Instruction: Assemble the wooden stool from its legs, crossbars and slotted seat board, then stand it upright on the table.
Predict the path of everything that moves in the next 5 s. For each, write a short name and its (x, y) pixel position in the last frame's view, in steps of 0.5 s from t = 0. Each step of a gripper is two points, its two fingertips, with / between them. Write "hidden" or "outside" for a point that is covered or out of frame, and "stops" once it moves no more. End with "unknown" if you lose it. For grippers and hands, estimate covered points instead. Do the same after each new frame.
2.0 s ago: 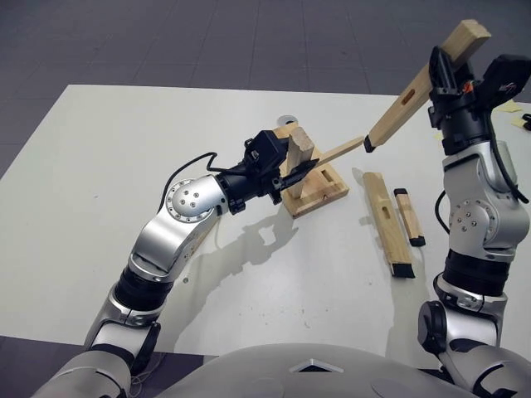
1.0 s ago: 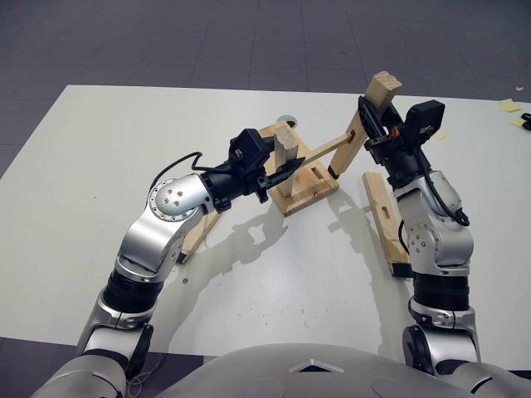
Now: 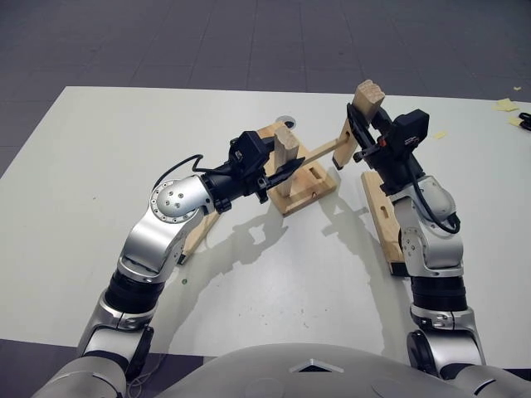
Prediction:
right gripper: (348, 104)/(372, 104) (356, 104)/(379, 104) (354, 106)/(377, 105) (353, 108)/(375, 106) (351, 107)/(373, 105) (351, 104)/(374, 103) (353, 104)/(376, 104) (350, 108)/(373, 107) (346, 103)/(369, 100) (347, 95)/(370, 91) (347, 101)/(367, 98)

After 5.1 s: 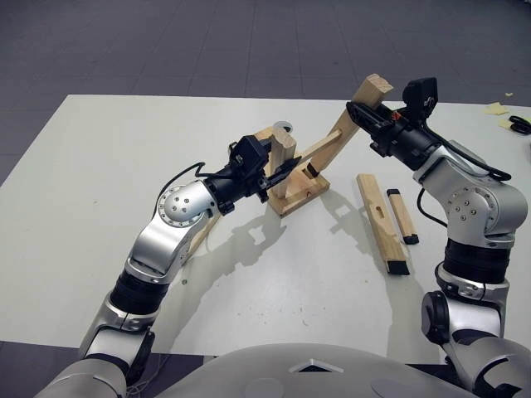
slotted wooden seat board: (278, 168) (278, 168) (277, 168) (277, 169) (280, 178) (281, 182) stops
wooden stool leg: (282, 163) (281, 163) (280, 164) (279, 165) (272, 167) stops
wooden stool leg: (348, 124) (347, 126) (347, 127) (347, 128) (344, 131) (342, 134) (343, 132) (348, 137) (348, 138) (348, 135) (344, 137)
short wooden crossbar: (314, 149) (314, 150) (314, 150) (314, 151) (309, 155) (306, 158) stops
left gripper: (283, 138)/(302, 156) (282, 139)/(301, 157) (281, 140)/(300, 158) (280, 142)/(299, 160) (273, 140)/(292, 158) stops
right gripper: (347, 103)/(367, 99) (347, 107)/(366, 102) (347, 111)/(366, 105) (348, 115)/(365, 108) (342, 116)/(359, 109) (338, 117)/(356, 111) (340, 114)/(358, 109) (345, 120)/(364, 115) (344, 121)/(363, 115) (345, 118)/(364, 113) (339, 121)/(358, 116)

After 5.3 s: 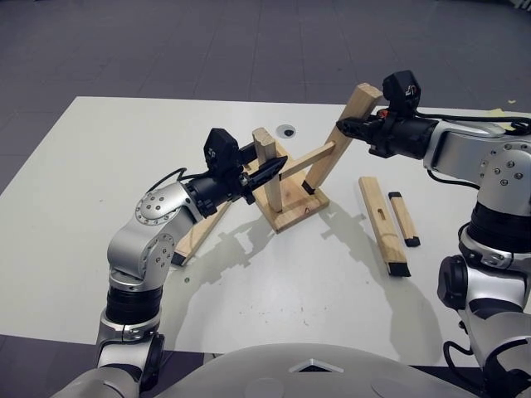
slotted wooden seat board: (281, 183) (283, 182) (289, 179) (293, 179) stops
wooden stool leg: (269, 168) (270, 167) (275, 161) (278, 161) (280, 162) (283, 166) (288, 172) stops
wooden stool leg: (341, 138) (344, 136) (351, 128) (352, 135) (353, 138) (356, 144) (362, 148) (365, 147) (367, 142) (369, 140) (366, 137)
short wooden crossbar: (307, 160) (308, 160) (309, 156) (315, 159) (318, 162) (321, 165) (324, 169) (326, 170) (326, 169) (327, 167) (324, 164)
left gripper: (270, 140)/(288, 157) (271, 139)/(290, 155) (275, 134)/(294, 149) (279, 134)/(299, 150) (280, 135)/(301, 151) (284, 139)/(304, 156) (289, 147)/(309, 166) (290, 153)/(310, 172) stops
right gripper: (336, 124)/(354, 118) (333, 125)/(352, 120) (322, 127)/(341, 123) (326, 70)/(343, 67) (331, 84)/(362, 84) (334, 113)/(371, 102) (345, 116)/(372, 107) (353, 110)/(371, 103) (360, 101)/(375, 96) (364, 97)/(379, 93) (364, 91)/(379, 87)

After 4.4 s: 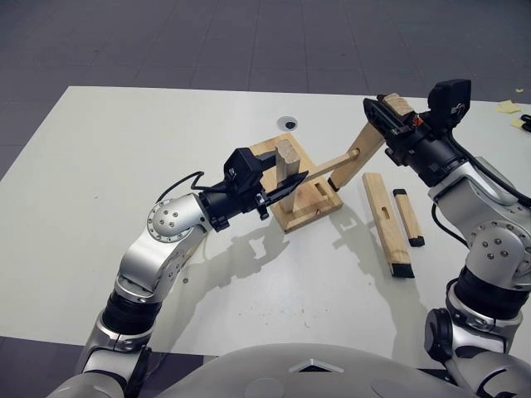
slotted wooden seat board: (293, 182) (293, 182) (292, 182) (290, 183) (289, 184) (287, 185) (284, 185) (278, 193) (275, 197) stops
wooden stool leg: (287, 175) (285, 174) (285, 173) (283, 174) (282, 175) (280, 176) (279, 177) (281, 188) (281, 193) stops
wooden stool leg: (369, 141) (367, 137) (365, 140) (360, 141) (356, 141) (352, 144) (349, 142) (348, 147) (340, 145) (337, 150) (343, 157)
short wooden crossbar: (328, 167) (324, 164) (324, 164) (320, 165) (318, 166) (315, 167) (314, 166) (317, 172) (314, 171) (313, 175) (316, 178)
wooden stool leg: (204, 222) (204, 222) (204, 222) (204, 222) (204, 222) (204, 222) (203, 223) (196, 228) (190, 233) (187, 236) (187, 236)
left gripper: (289, 153)/(309, 172) (287, 152)/(307, 171) (286, 151)/(306, 169) (284, 152)/(304, 170) (282, 151)/(302, 169) (280, 152)/(300, 170) (279, 153)/(299, 171) (280, 166)/(301, 183) (279, 171)/(302, 186) stops
right gripper: (364, 99)/(379, 95) (364, 90)/(379, 86) (365, 95)/(380, 92) (357, 101)/(372, 98) (353, 103)/(368, 98) (349, 108)/(364, 104) (343, 110)/(358, 105) (341, 119)/(356, 113) (331, 121)/(343, 112) (328, 129)/(340, 120) (334, 135)/(347, 126)

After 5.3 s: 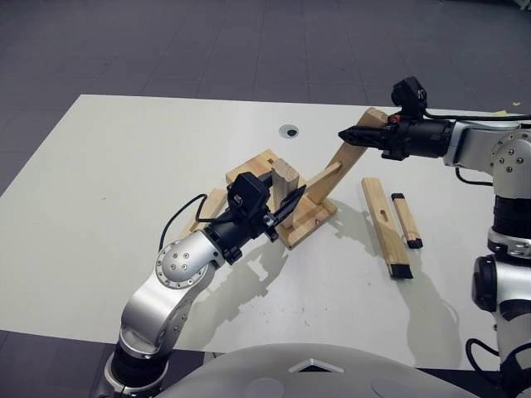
slotted wooden seat board: (280, 197) (276, 176) (274, 172) stops
wooden stool leg: (285, 192) (244, 161) (235, 155) (235, 155) (234, 155) (234, 155) (234, 155) (234, 155) (235, 155) (231, 154) (228, 153)
wooden stool leg: (347, 158) (332, 151) (328, 148) (328, 148) (327, 148) (327, 149) (327, 149) (327, 149) (328, 149) (324, 151) (320, 152)
short wooden crossbar: (318, 178) (288, 165) (281, 162) (280, 162) (280, 162) (280, 162) (280, 162) (280, 162) (281, 162) (277, 163) (274, 164)
left gripper: (284, 169)/(306, 185) (235, 117)/(263, 146) (206, 8)/(258, 40) (217, 4)/(274, 20) (227, 0)/(290, 0) (213, 0)/(263, 0) (212, 0)/(240, 0) (227, 2)/(236, 0) (213, 43)/(222, 39) (216, 42)/(226, 38) (219, 42)/(230, 38)
right gripper: (339, 133)/(353, 127) (383, 80)/(386, 54) (365, 100)/(377, 100) (354, 54)/(383, 64) (344, 7)/(388, 27) (340, 13)/(374, 24) (337, 22)/(355, 26) (335, 33)/(345, 35) (341, 34)/(351, 35) (332, 45)/(343, 47) (324, 56)/(334, 58)

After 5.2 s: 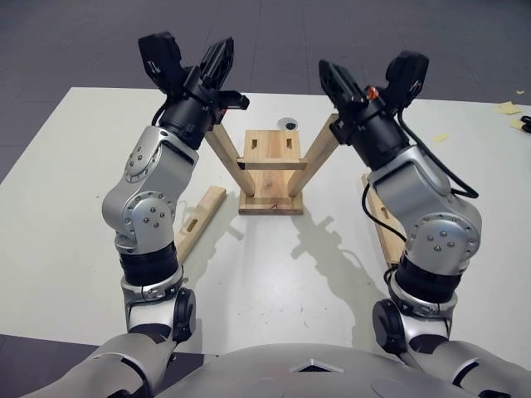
slotted wooden seat board: (272, 171) (270, 169) (263, 173) (251, 184) (246, 190) (244, 175) (241, 148) (241, 148) (253, 167) (256, 180) (257, 187)
wooden stool leg: (227, 153) (223, 151) (215, 158) (197, 177) (199, 187) (195, 162) (178, 117) (178, 117) (185, 127) (186, 134) (186, 138)
wooden stool leg: (319, 153) (315, 152) (282, 146) (204, 133) (172, 132) (181, 112) (196, 75) (196, 75) (222, 86) (233, 94) (239, 99)
short wooden crossbar: (272, 164) (269, 162) (249, 160) (205, 159) (191, 162) (194, 141) (194, 101) (194, 101) (210, 114) (215, 123) (218, 128)
wooden stool leg: (187, 236) (187, 236) (183, 236) (174, 235) stops
left gripper: (221, 41)/(231, 37) (155, 16)/(172, 14) (114, 22)/(132, 22) (110, 79)/(123, 77) (160, 123)/(185, 144) (198, 86)/(246, 113) (203, 0)/(275, 12) (239, 101)/(257, 143) (261, 133)/(261, 177) outside outside
right gripper: (320, 61)/(331, 63) (361, 63)/(371, 64) (366, 87)/(377, 87) (317, 146)/(330, 141) (299, 170)/(321, 163) (298, 167)/(328, 157) (295, 160)/(330, 148) (294, 155)/(330, 145) (300, 149)/(338, 141) (318, 155)/(355, 147) (329, 159)/(366, 150)

